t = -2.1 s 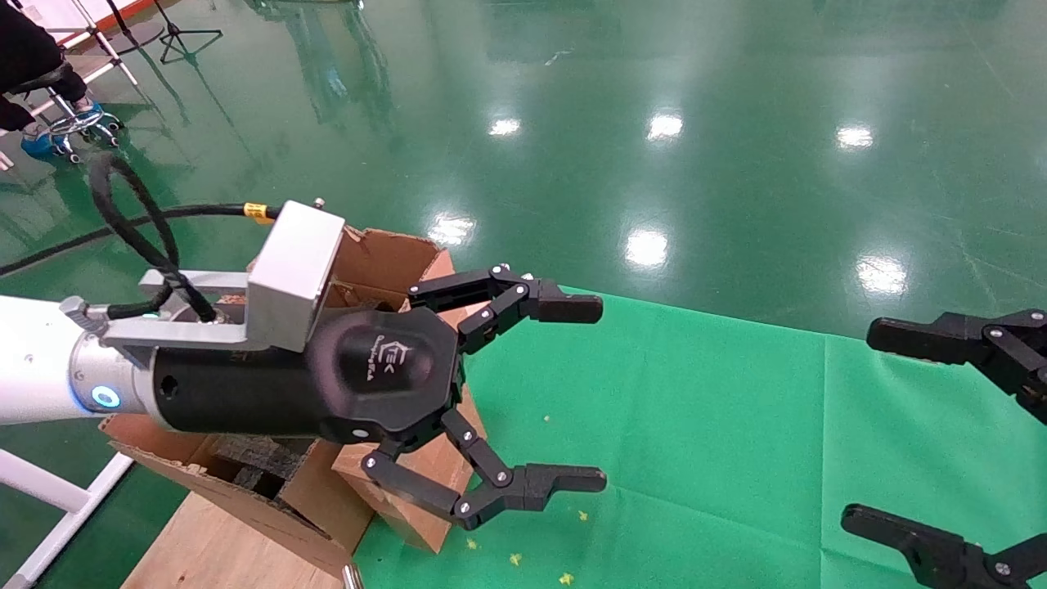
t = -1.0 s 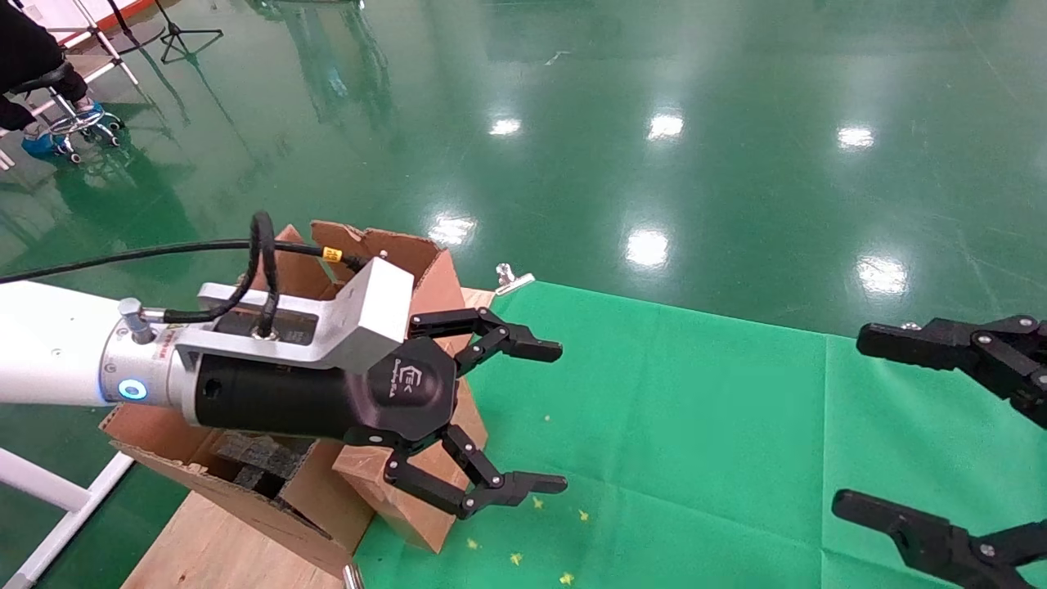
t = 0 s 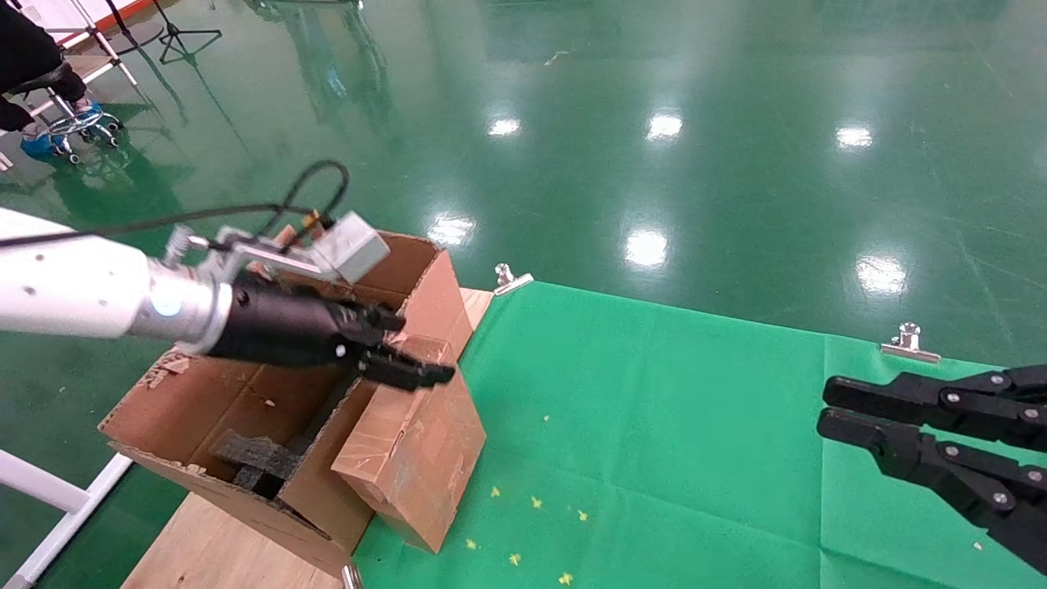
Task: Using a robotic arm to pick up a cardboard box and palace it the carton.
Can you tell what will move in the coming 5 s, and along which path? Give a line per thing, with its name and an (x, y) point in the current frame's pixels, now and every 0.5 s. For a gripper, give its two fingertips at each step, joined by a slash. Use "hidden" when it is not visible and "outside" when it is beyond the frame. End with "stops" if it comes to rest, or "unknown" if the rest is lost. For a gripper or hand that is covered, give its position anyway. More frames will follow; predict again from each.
small taped cardboard box: (411, 443) (411, 443) (411, 443) (408, 443) (392, 369) (362, 188) (242, 259) (223, 342) (242, 369) (252, 379) (287, 400)
robot's left gripper: (448, 372)/(415, 327) (446, 408)/(413, 363) (444, 414)/(412, 369) (446, 408)/(419, 372) (449, 360)/(434, 340) (380, 178)/(367, 162) (262, 229)/(249, 218) (237, 293)/(224, 285) (259, 333)/(248, 326) (265, 349)/(255, 343) (268, 351)/(248, 339)
robot's right gripper: (981, 480)/(986, 438) (980, 463)/(981, 453) (980, 464)/(982, 452) (983, 488)/(989, 432) (1002, 535)/(1014, 404) (1028, 570)/(1039, 389) (1033, 577)/(1044, 387) stops

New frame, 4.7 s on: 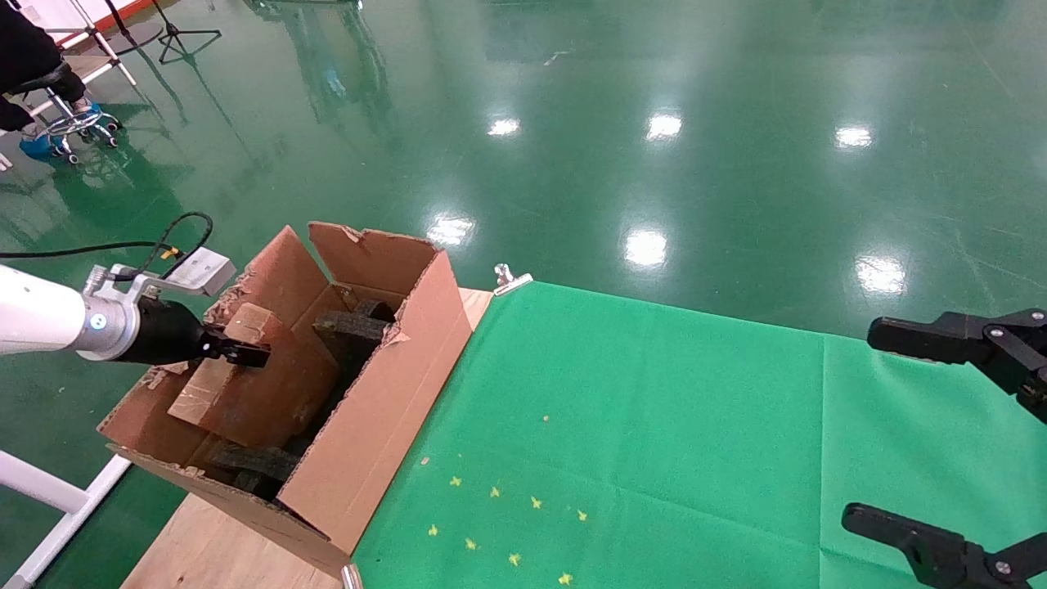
small taped cardboard box: (254, 380) (309, 414) stops
robot's left gripper: (266, 350)/(253, 342) (274, 341)/(248, 325) (306, 257)/(269, 229) (334, 245)/(296, 210) (409, 247)/(377, 204) (486, 275)/(460, 216) (556, 349)/(541, 258) (598, 476)/(599, 329) (598, 478)/(599, 329) (596, 468)/(597, 324) (596, 466)/(596, 323)

